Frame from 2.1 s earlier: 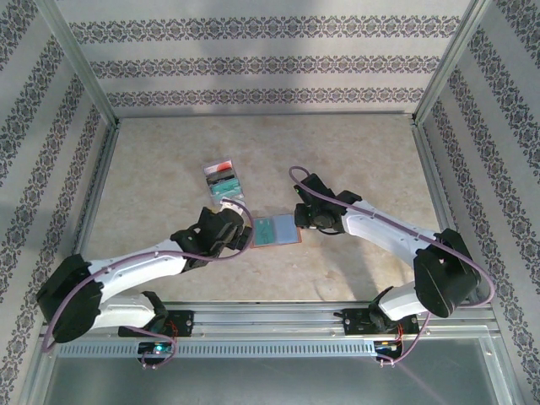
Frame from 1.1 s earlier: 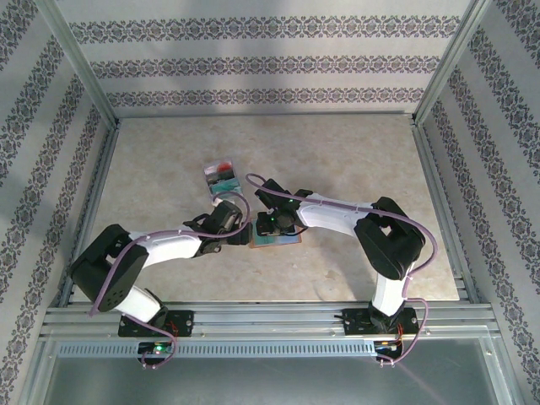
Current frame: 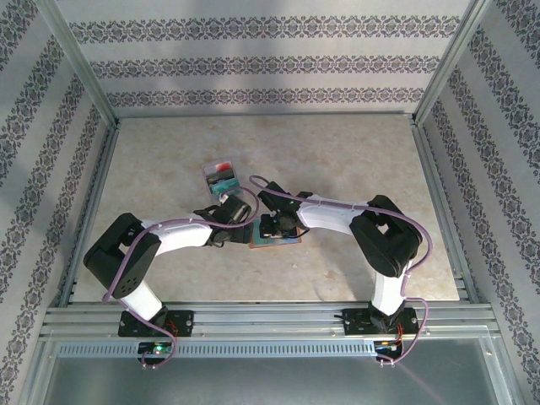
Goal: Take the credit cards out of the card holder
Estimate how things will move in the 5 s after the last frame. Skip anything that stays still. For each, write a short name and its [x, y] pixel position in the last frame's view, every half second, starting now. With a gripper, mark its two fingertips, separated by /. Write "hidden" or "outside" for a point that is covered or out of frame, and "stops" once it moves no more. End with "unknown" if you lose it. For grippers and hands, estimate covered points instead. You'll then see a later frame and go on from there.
teal credit card: [262, 231] [262, 231] [263, 230] [263, 230] [263, 230] [263, 228] [264, 227] [265, 226] [266, 226] [270, 226] [273, 225]
robot's right gripper: [265, 232]/[273, 233] [265, 231]/[272, 232] [264, 226]/[271, 228] [262, 227]/[269, 230] [263, 227]/[267, 229] [260, 224]/[263, 226] [266, 223]/[268, 225] [270, 222]/[272, 223] [272, 223]/[273, 224] [277, 223]/[278, 224] [285, 225]/[285, 225]

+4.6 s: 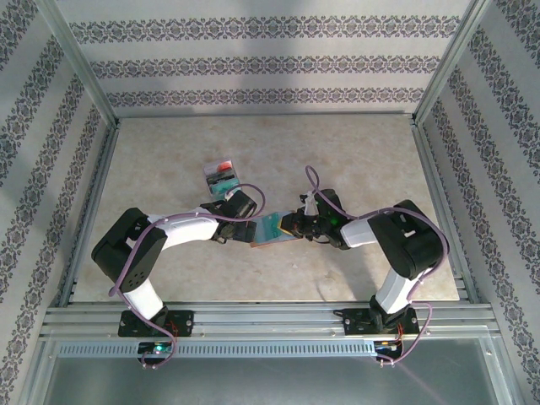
teal credit card: [272, 226] [274, 225] [275, 223] [276, 221] [271, 224] [269, 221] [265, 211] [262, 198] [261, 193] [260, 195] [260, 206]
robot's left gripper: [222, 226]/[249, 231] [222, 225]/[249, 230] [226, 218]/[253, 224] [246, 204]/[264, 215] [259, 211]/[268, 223] [268, 223]/[268, 224] [261, 212]/[261, 212] [259, 198]/[259, 198] [259, 197]/[259, 197] [255, 195]/[260, 202] [244, 179]/[253, 196]
robot's right gripper: [279, 224]/[279, 224] [287, 224]/[288, 224] [291, 222]/[292, 222] [283, 218]/[283, 218] [276, 221]/[277, 220] [275, 219]/[277, 218] [279, 211]/[287, 207] [273, 209]/[279, 205] [266, 203]/[268, 200] [266, 205]/[267, 205] [267, 218]/[267, 217]

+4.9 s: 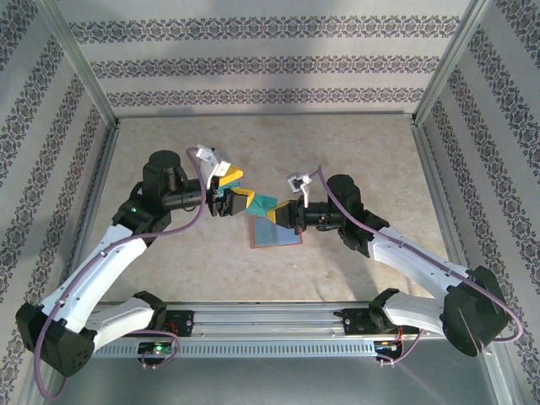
teal credit card: [261, 204] [258, 211] [255, 218] [247, 210] [236, 190] [226, 184] stops
robot's left gripper: [242, 174]/[253, 192] [252, 198]/[255, 210] [254, 212]/[255, 218] [252, 213]/[252, 214] [236, 189]/[236, 190] [227, 180]/[227, 181] [226, 177]/[226, 177] [226, 181]/[226, 181] [225, 183]/[226, 185] [222, 173]/[229, 185] [187, 157]/[214, 171]
robot's right gripper: [268, 213]/[268, 212] [263, 223]/[263, 223] [263, 226]/[264, 226] [273, 219]/[283, 205] [312, 198]/[330, 188] [319, 195]/[342, 194] [320, 204]/[347, 206] [320, 204]/[348, 206] [321, 205]/[348, 208] [303, 215]/[333, 214] [276, 223]/[300, 219]

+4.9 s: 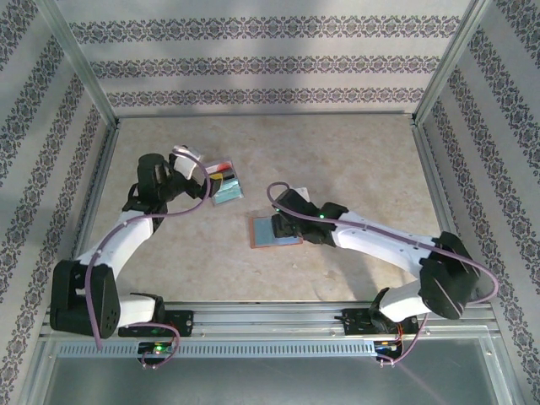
robot's left gripper: [196, 155]/[220, 172] [161, 171]/[191, 171] [159, 178]/[189, 175] [160, 179]/[190, 176] [160, 181]/[190, 178] [155, 176]/[186, 174] [177, 180]/[209, 185] [217, 207]/[247, 217] [228, 220]/[253, 227] [231, 226]/[254, 231] [231, 226]/[254, 230]
robot's right gripper: [280, 222]/[305, 218] [259, 230]/[278, 225] [256, 235]/[273, 229] [254, 238]/[273, 231] [260, 234]/[270, 231] [273, 227]/[287, 223] [296, 226]/[310, 224] [309, 220]/[322, 221] [283, 226]/[293, 226] [273, 229]/[282, 229] [272, 231]/[281, 231]

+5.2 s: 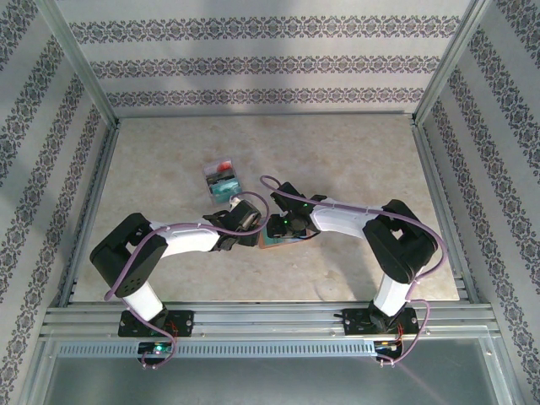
teal credit card: [271, 231] [269, 230] [268, 228] [267, 227] [268, 226] [271, 225] [276, 224] [282, 223] [288, 223] [283, 227] [277, 230]
robot's left gripper: [231, 226]/[254, 230] [231, 226]/[255, 230] [231, 226]/[255, 230] [231, 226]/[255, 230] [231, 226]/[255, 230] [231, 225]/[255, 230] [231, 225]/[255, 230] [230, 224]/[254, 230] [233, 205]/[260, 214] [252, 203]/[270, 217] [262, 214]/[270, 227]
robot's right gripper: [272, 231]/[282, 231] [269, 228]/[278, 230] [270, 225]/[276, 227] [268, 222]/[272, 224] [272, 221]/[274, 223] [276, 221]/[278, 222] [281, 221]/[281, 221] [288, 222]/[288, 222] [296, 221]/[296, 221] [287, 223]/[288, 223] [282, 229]/[282, 229]

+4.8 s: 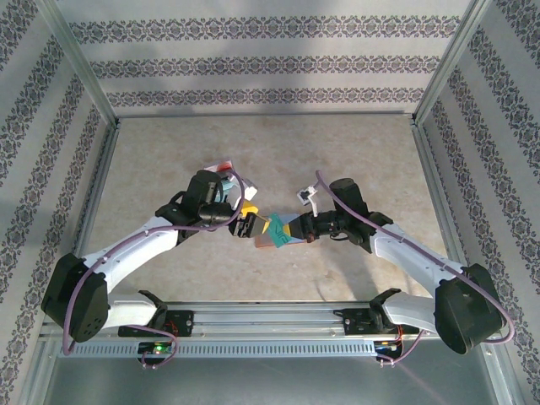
teal credit card: [278, 230] [276, 230] [274, 221] [271, 206] [270, 198] [271, 199] [267, 209] [261, 223] [256, 222] [243, 206] [231, 190]
robot's left gripper: [258, 210]/[269, 222] [267, 222]/[271, 228] [266, 222]/[267, 223] [264, 200]/[264, 201] [264, 196]/[265, 196] [264, 195]/[267, 199] [247, 183]/[255, 198] [251, 207]/[255, 219] [258, 222]/[258, 223] [246, 212]/[246, 213] [231, 189]/[231, 189]
robot's right gripper: [284, 228]/[284, 228] [280, 228]/[280, 228] [281, 220]/[287, 215] [286, 213]/[293, 209] [277, 203]/[282, 199] [273, 200]/[273, 200] [272, 213]/[272, 213] [264, 227]/[264, 226] [261, 227]/[261, 227] [268, 223]/[274, 214] [284, 213]/[306, 202]

